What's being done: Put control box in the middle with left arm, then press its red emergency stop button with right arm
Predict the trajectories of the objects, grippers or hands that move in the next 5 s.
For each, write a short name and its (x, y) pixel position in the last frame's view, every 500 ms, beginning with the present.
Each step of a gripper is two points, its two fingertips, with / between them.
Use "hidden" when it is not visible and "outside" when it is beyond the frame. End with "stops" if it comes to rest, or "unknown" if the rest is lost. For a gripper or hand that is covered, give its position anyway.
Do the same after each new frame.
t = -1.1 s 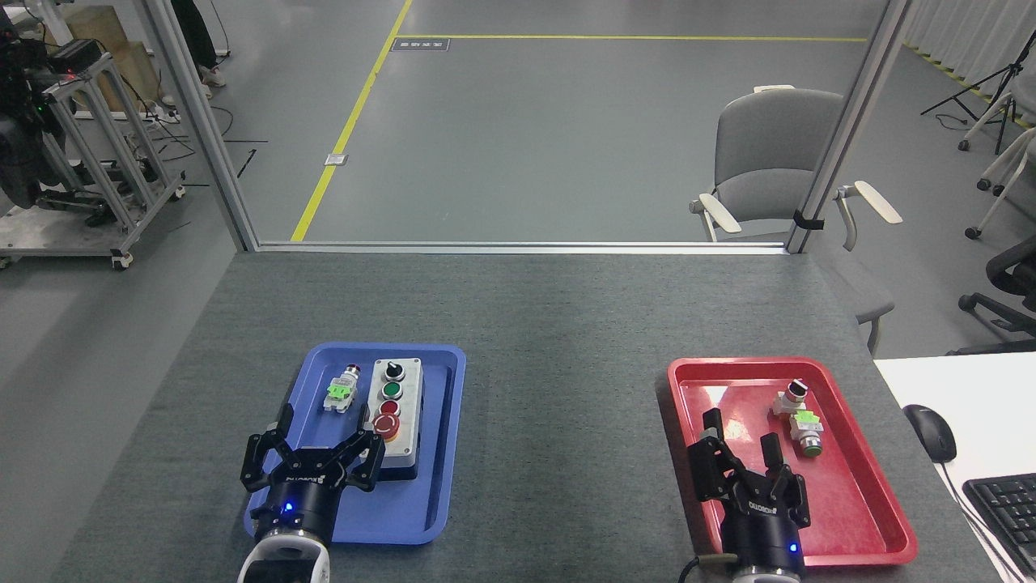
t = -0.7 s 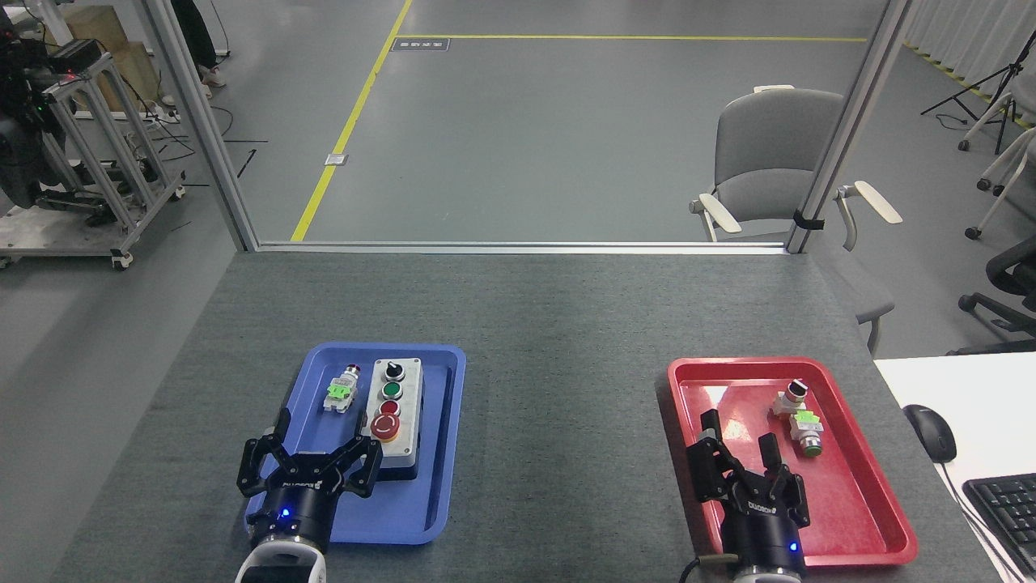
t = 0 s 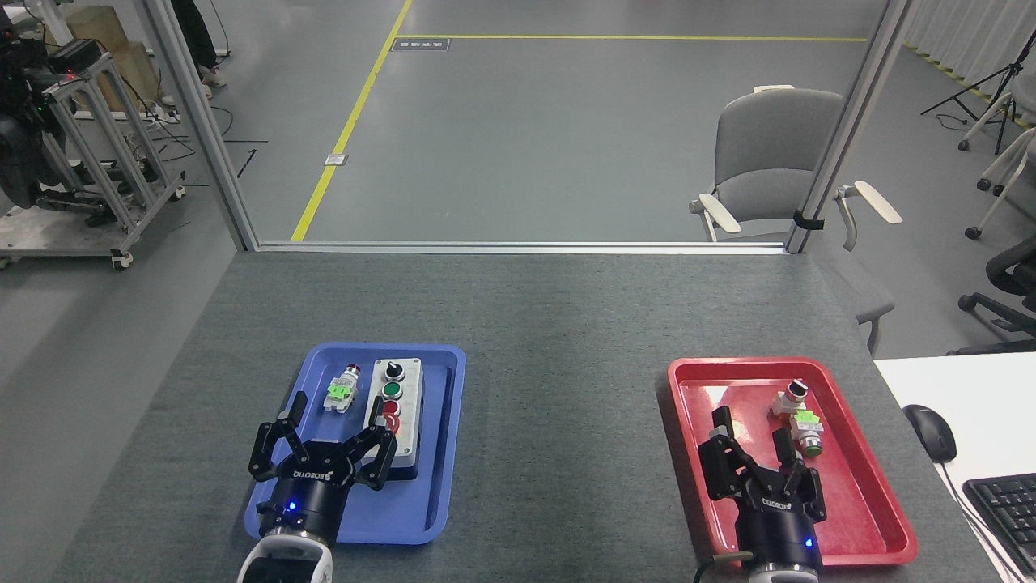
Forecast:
grey control box with buttons: (392, 416) (392, 416) (392, 416) (392, 416) (392, 416) (387, 414) (396, 403) (437, 371) (515, 407) (525, 435) (522, 449)
robot's left gripper: (301, 394)/(372, 396) (305, 398)/(374, 401) (340, 436)/(407, 438) (351, 444)/(416, 445) (352, 445)/(414, 444) (377, 432)/(381, 431) (387, 420)/(387, 420) (441, 380)/(441, 380) (526, 421)/(526, 421) (516, 456)/(516, 456) (493, 467)/(543, 468)
robot's right gripper: (778, 427)/(723, 410) (777, 428)/(722, 410) (778, 416)/(723, 399) (788, 412)/(731, 395) (792, 412)/(735, 396) (795, 413)/(737, 398) (796, 414)/(737, 400) (798, 409)/(739, 397) stops

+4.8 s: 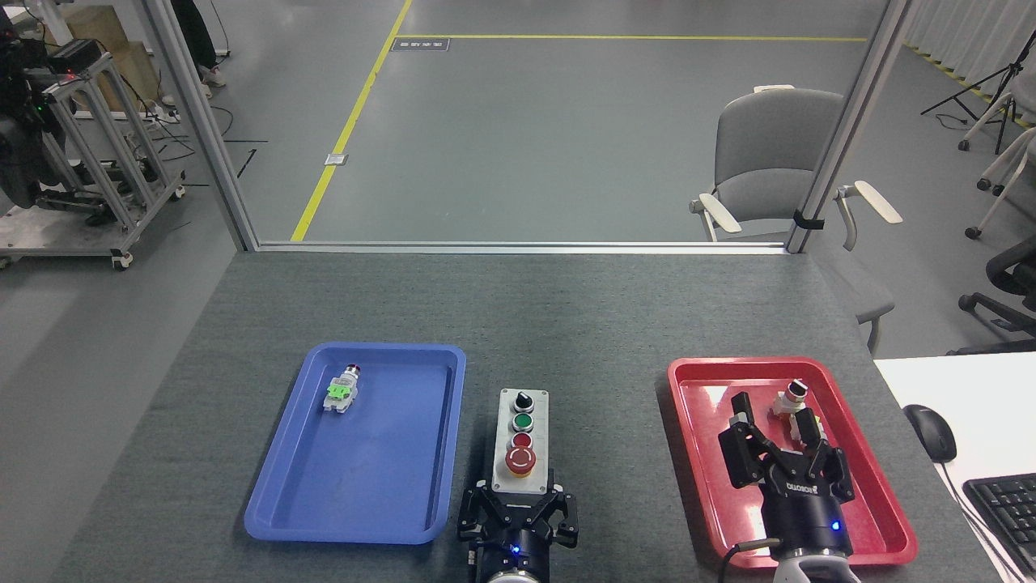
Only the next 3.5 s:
robot's left gripper: (514, 464)/(514, 464) (489, 464)/(553, 466) (469, 428)/(538, 426) (335, 396)/(401, 392) (293, 390)/(356, 396) (263, 390)/(326, 392) (257, 390)/(323, 387) (259, 385)/(326, 383)
robot's right gripper: (799, 409)/(740, 396) (803, 408)/(744, 396) (800, 393)/(751, 384) (649, 350)/(649, 350) (544, 411)/(544, 411) (527, 442)/(527, 442) (522, 461)/(522, 461) (558, 409)/(510, 440)

